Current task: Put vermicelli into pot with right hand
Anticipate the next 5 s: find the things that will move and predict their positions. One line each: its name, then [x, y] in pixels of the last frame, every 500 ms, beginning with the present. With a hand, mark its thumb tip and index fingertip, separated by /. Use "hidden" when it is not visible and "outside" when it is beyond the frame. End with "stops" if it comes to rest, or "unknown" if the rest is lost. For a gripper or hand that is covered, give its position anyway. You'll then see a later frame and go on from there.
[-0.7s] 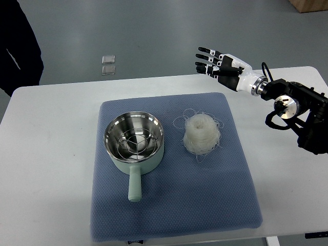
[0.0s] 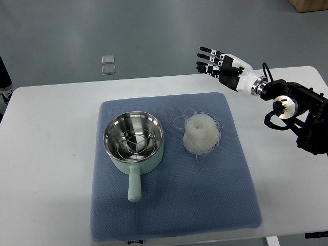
white vermicelli bundle: [201, 134] [201, 134] [201, 134] [201, 135] [201, 136] [200, 138] [200, 135] [190, 121] [151, 114] [134, 125] [127, 136]
black and white robot hand: [213, 73]/[200, 48] [209, 96]/[189, 72] [205, 120]/[178, 96] [204, 137]/[173, 114] [208, 143]/[177, 123] [210, 148]/[181, 130] [205, 143]/[185, 128] [194, 126]/[174, 112] [156, 119]/[133, 104] [139, 129]/[116, 114] [136, 138]/[107, 123]

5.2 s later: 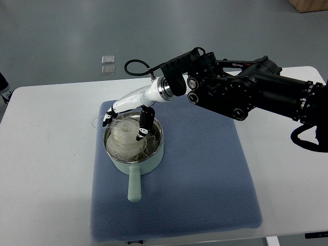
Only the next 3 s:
black and white robot hand: [138, 139]/[104, 125] [145, 138]/[107, 125] [141, 121]/[103, 102] [137, 103]/[99, 80] [153, 91]/[120, 66] [182, 83]/[158, 59] [211, 75]/[196, 52]

